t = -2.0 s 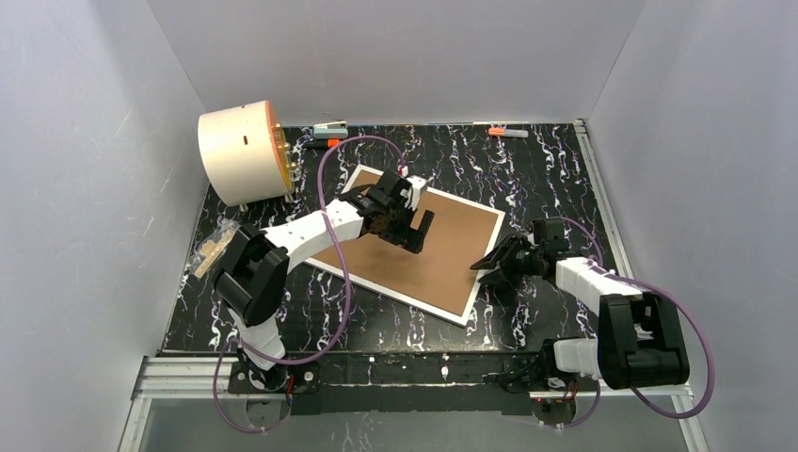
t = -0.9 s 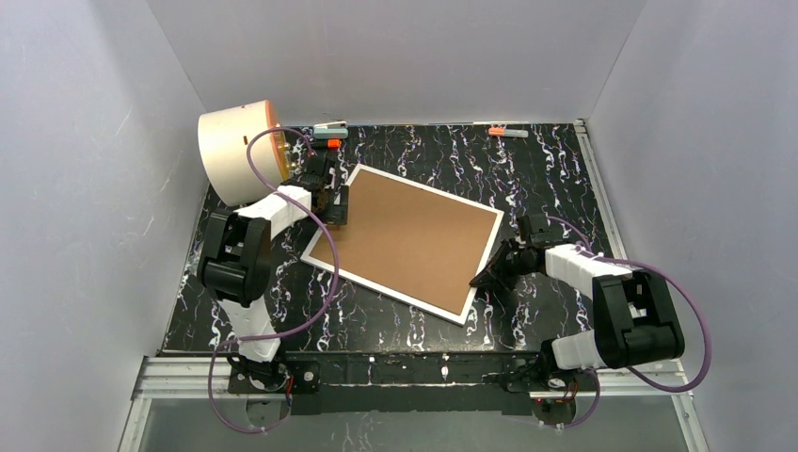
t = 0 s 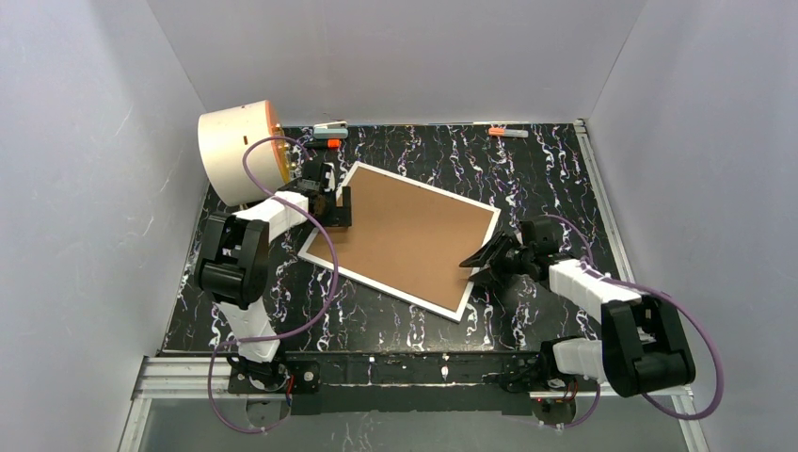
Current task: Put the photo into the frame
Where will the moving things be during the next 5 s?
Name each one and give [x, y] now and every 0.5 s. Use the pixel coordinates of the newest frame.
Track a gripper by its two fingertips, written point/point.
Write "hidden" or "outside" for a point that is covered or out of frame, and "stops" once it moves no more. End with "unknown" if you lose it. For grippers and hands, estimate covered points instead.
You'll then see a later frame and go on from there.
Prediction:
white picture frame: [404, 236] [405, 238] [401, 234] [396, 230] [389, 224] [382, 220] [376, 217] [372, 215] stops
brown backing board: [404, 236] [405, 238] [401, 232] [396, 226] [389, 217] [383, 211] [378, 207] [373, 203] [370, 201] stops
robot's left gripper: [316, 226]/[347, 224] [317, 231]/[346, 229] [317, 231]/[343, 230] [311, 230]/[337, 228] [308, 228]/[334, 225] [324, 227]/[348, 223] [325, 229]/[352, 225] [327, 220]/[357, 218] [358, 217]/[391, 232] [381, 229]/[409, 255] [386, 228]/[412, 253]
robot's right gripper: [462, 264]/[470, 277] [462, 279]/[470, 290] [459, 277]/[467, 289] [456, 262]/[462, 272] [456, 238]/[460, 251] [446, 221]/[447, 235] [439, 224]/[442, 235] [433, 225]/[436, 235] [430, 217]/[432, 227] stops

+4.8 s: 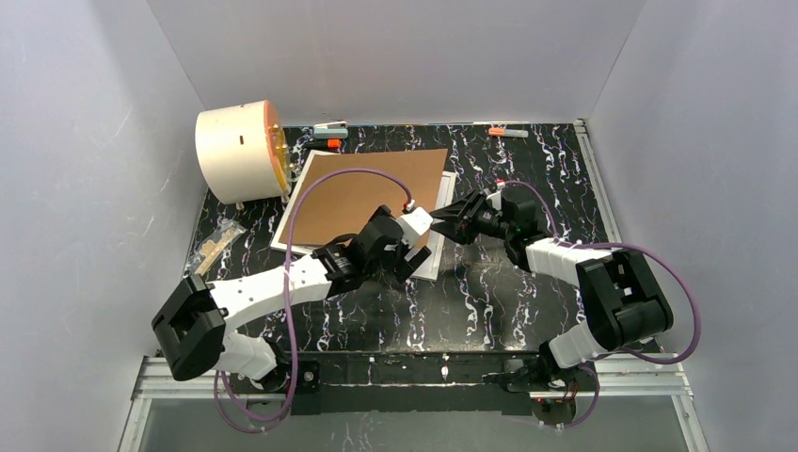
robot's left gripper: [385, 231]/[412, 258] [390, 230]/[411, 250] [394, 235]/[406, 244] [394, 239]/[404, 245] [388, 236]/[401, 243] [380, 240]/[405, 252] [378, 239]/[405, 252] [331, 220]/[366, 224] [280, 221]/[315, 219] [272, 231]/[307, 226] [283, 233]/[317, 226]
robot's right gripper: [429, 213]/[431, 225] [428, 210]/[430, 222] [429, 211]/[430, 223] [430, 211]/[434, 230] [442, 207]/[449, 228] [432, 231]/[443, 246] [430, 240]/[441, 252] [424, 242]/[435, 253] [424, 242]/[435, 253] [423, 243]/[435, 253] [417, 241]/[426, 251]

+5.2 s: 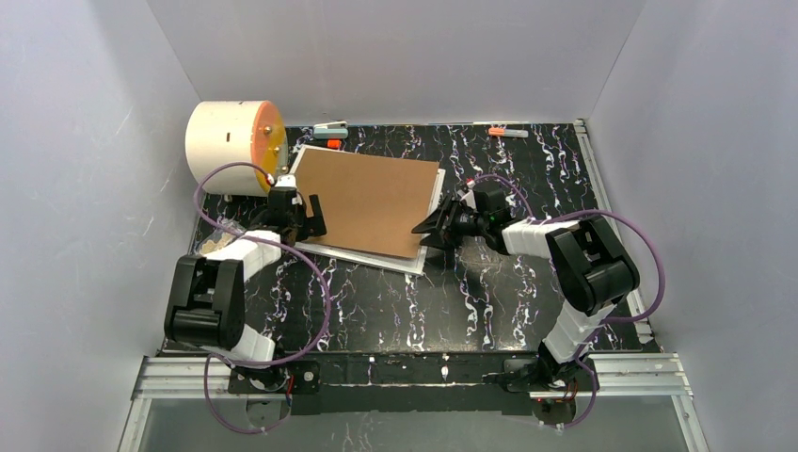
robot's left gripper: [287, 231]/[320, 224] [309, 216]/[344, 219] [358, 222]/[384, 249] [373, 224]/[393, 253] [381, 223]/[391, 239] [381, 223]/[388, 231] stops
robot's right gripper: [412, 230]/[419, 241] [408, 221]/[414, 232] [407, 216]/[412, 227] [406, 212]/[411, 223] [406, 211]/[410, 222] [406, 206]/[411, 221] [428, 199]/[440, 218] [414, 215]/[433, 230] [414, 230]/[427, 238] stops

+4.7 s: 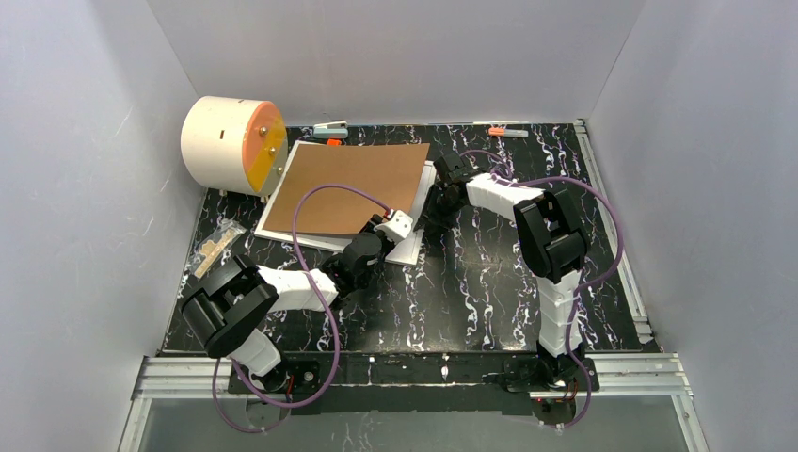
robot's right gripper: [416, 229]/[425, 234] [419, 231]/[423, 234] [419, 230]/[424, 233] [416, 218]/[426, 226] [416, 208]/[431, 216] [425, 194]/[439, 199] [425, 190]/[439, 195] [425, 191]/[439, 195] [428, 192]/[433, 193] [429, 192]/[434, 193] [428, 188]/[442, 195]

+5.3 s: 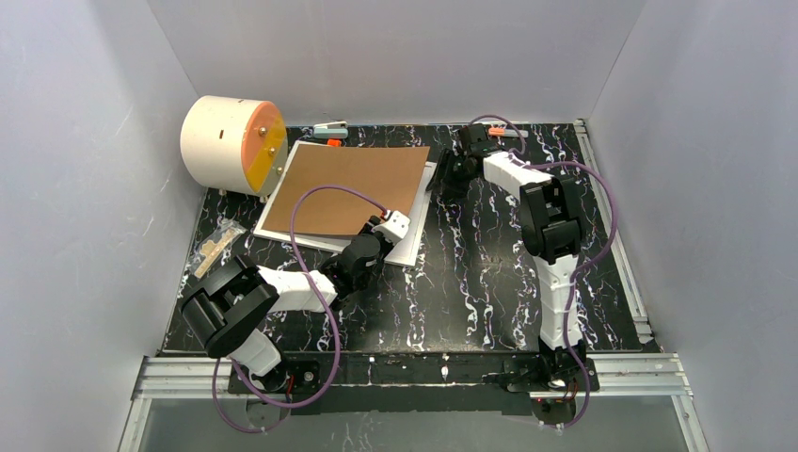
robot's right gripper: [427, 190]/[442, 197] [423, 191]/[438, 196] [427, 194]/[434, 196] [424, 193]/[436, 196] [428, 193]/[436, 196] [426, 193]/[435, 196] [422, 208]/[438, 215] [411, 235]/[423, 240] stops

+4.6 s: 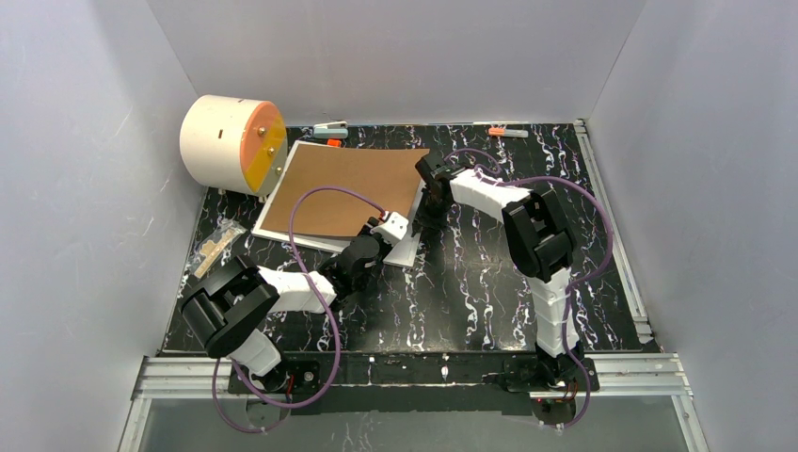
robot's left gripper: [375, 225]/[384, 230] [375, 225]/[384, 230] [375, 225]/[384, 230] [375, 225]/[384, 230] [355, 233]/[386, 250] [333, 210]/[371, 218] [282, 205]/[318, 204] [260, 215]/[296, 211] [248, 220]/[282, 215] [252, 210]/[285, 212] [263, 222]/[295, 224]
robot's right gripper: [417, 236]/[422, 238] [413, 233]/[423, 237] [429, 204]/[447, 220] [405, 185]/[421, 201] [402, 188]/[412, 200] [410, 197]/[426, 211] [421, 211]/[438, 221] [423, 214]/[442, 223] [428, 216]/[447, 224] [434, 217]/[454, 224] [436, 216]/[455, 223]

